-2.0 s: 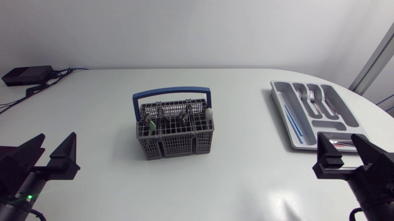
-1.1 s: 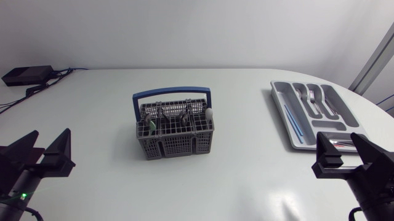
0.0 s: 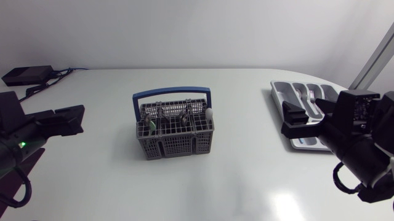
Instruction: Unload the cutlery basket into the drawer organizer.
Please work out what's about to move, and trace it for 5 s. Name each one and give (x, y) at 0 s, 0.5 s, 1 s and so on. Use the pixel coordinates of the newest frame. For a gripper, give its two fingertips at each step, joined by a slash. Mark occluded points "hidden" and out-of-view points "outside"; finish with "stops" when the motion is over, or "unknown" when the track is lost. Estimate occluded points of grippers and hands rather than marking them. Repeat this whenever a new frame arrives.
robot's left gripper: (56, 116)/(89, 112) (81, 116)/(113, 117) (100, 119)/(130, 126) (112, 120)/(140, 126) (117, 120)/(143, 127) (136, 117)/(152, 138) (144, 103)/(148, 131) (151, 110)/(146, 139) (156, 118)/(149, 140) (156, 115)/(149, 131) (157, 116)/(150, 132)
robot's right gripper: (281, 104)/(316, 102) (270, 110)/(303, 107) (257, 119)/(289, 112) (228, 128)/(255, 118) (207, 132)/(233, 119) (207, 133)/(233, 121) (207, 136)/(233, 122) (207, 140)/(231, 125) (207, 142)/(231, 128) (209, 144)/(232, 130) (209, 145)/(232, 131)

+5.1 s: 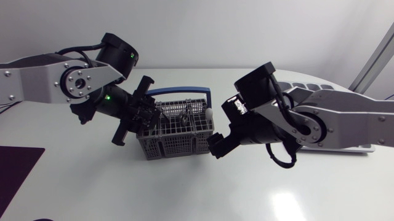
light green plastic spoon: hidden hidden hidden hidden hidden (151, 122) (148, 116) (159, 120) (172, 126) (184, 132) (192, 133)
robot's left gripper: (157, 116)/(149, 131) (156, 119)/(147, 134) (156, 119)/(148, 134) (156, 117)/(148, 132) (154, 112)/(146, 129) (152, 102)/(145, 120) (143, 96)/(141, 116) (132, 91)/(132, 92) (139, 108)/(139, 108) (165, 128)/(166, 128) (178, 127)/(178, 128)
robot's right gripper: (209, 145)/(232, 131) (210, 146)/(233, 131) (210, 146)/(233, 132) (211, 148)/(234, 134) (211, 147)/(234, 132) (213, 147)/(236, 132) (213, 150)/(236, 134) (212, 153)/(236, 135) (214, 155)/(236, 132) (205, 158)/(227, 130) (193, 153)/(211, 127)

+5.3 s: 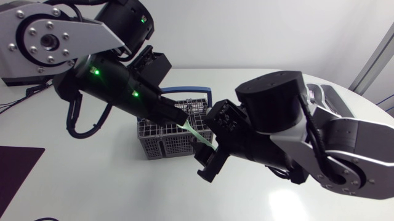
light green plastic spoon: (197, 134) (195, 132) (196, 133) (206, 131) (215, 129) (225, 127) (265, 129) (300, 141) (321, 136) (326, 139) (332, 141)
robot's left gripper: (177, 127)/(177, 127) (175, 125)/(176, 126) (177, 127)/(177, 127) (177, 125)/(177, 126) (175, 106)/(176, 106) (164, 81)/(164, 81) (155, 72)/(155, 72) (142, 78)/(166, 97) (144, 85)/(166, 108) (148, 92)/(168, 117) (149, 94)/(169, 120)
robot's right gripper: (190, 145)/(206, 124) (187, 136)/(194, 126) (189, 135)/(192, 132) (190, 133)/(192, 131) (192, 135)/(193, 134) (220, 128)/(220, 128) (257, 129)/(257, 129) (289, 142)/(289, 142) (314, 137)/(315, 137) (336, 139)/(336, 139) (335, 142)/(336, 137)

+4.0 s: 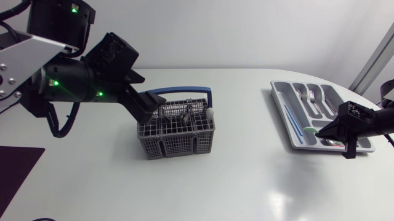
light green plastic spoon: (321, 136) (326, 139) (332, 141) (337, 143) stops
robot's left gripper: (144, 85)/(166, 108) (148, 92)/(168, 117) (149, 94)/(169, 120) (151, 95)/(170, 122) (151, 97)/(171, 125) (153, 101)/(171, 128) (164, 110)/(180, 138) (172, 108)/(190, 133) (175, 116)/(194, 138) stops
robot's right gripper: (314, 137)/(315, 137) (336, 139)/(336, 139) (335, 142)/(336, 137) (327, 138)/(329, 129) (289, 127)/(293, 116) (251, 118)/(258, 109) (234, 114)/(242, 110) (224, 106)/(233, 104) (213, 111)/(222, 109) (208, 115)/(217, 113) (207, 117)/(216, 114)

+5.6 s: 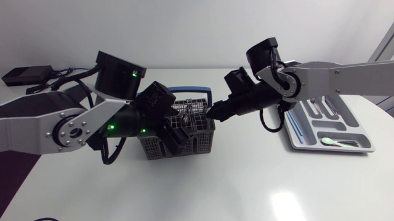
white plastic spoon: (208, 125) (208, 125) (208, 125) (208, 125) (208, 124) (207, 123) (207, 120) (209, 113) (211, 107) (214, 102) (242, 102)
robot's right gripper: (206, 117)/(215, 114) (207, 116)/(214, 113) (208, 117)/(213, 115) (208, 115)/(212, 114) (208, 115)/(208, 115) (206, 115)/(206, 115) (206, 112)/(206, 112) (207, 103)/(208, 103) (209, 100)/(209, 100) (212, 95)/(212, 95) (236, 81)/(236, 81)

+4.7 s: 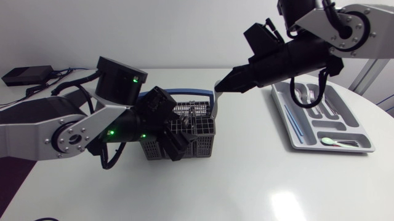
white plastic spoon: (216, 100) (260, 103) (307, 113) (341, 129) (345, 140) (346, 144) stops
robot's left gripper: (178, 121)/(197, 144) (175, 120)/(194, 144) (172, 124)/(191, 148) (166, 125)/(185, 148) (161, 122)/(180, 145) (155, 121)/(174, 145) (148, 117)/(168, 141) (145, 123)/(163, 149) (144, 127)/(160, 154) (144, 120)/(160, 145) (143, 121)/(160, 145)
robot's right gripper: (215, 91)/(216, 91) (259, 86)/(259, 85) (307, 108)/(307, 108) (339, 122)/(339, 122) (343, 131)/(345, 131) (330, 136)/(351, 130) (306, 129)/(329, 120) (249, 133)/(270, 121) (213, 135)/(232, 123) (194, 128)/(213, 119) (189, 120)/(209, 112)

